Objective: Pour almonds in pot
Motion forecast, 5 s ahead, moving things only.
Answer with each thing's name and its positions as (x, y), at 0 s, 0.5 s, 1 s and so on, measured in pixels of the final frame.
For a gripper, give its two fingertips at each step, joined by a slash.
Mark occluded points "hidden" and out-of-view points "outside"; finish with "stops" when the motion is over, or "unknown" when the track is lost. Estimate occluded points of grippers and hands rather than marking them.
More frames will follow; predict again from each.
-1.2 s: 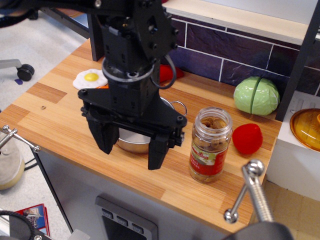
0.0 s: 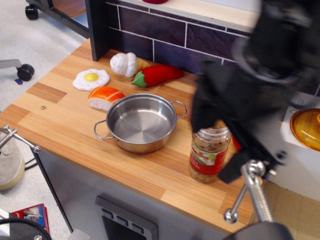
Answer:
almond jar with red label: (210, 145) (210, 145) (210, 145) (210, 145) (210, 145) (204, 143) (193, 138) (187, 136) (188, 136) (191, 133) (190, 126)
black gripper: (196, 131)/(222, 181) (252, 135)/(254, 185) (262, 140)/(257, 183) (255, 142)/(247, 178) (233, 131)/(221, 165) (214, 125)/(201, 157) (198, 123)/(183, 152) (192, 122)/(176, 151) (192, 124)/(181, 151) (195, 122)/(186, 147) (199, 117)/(188, 139)

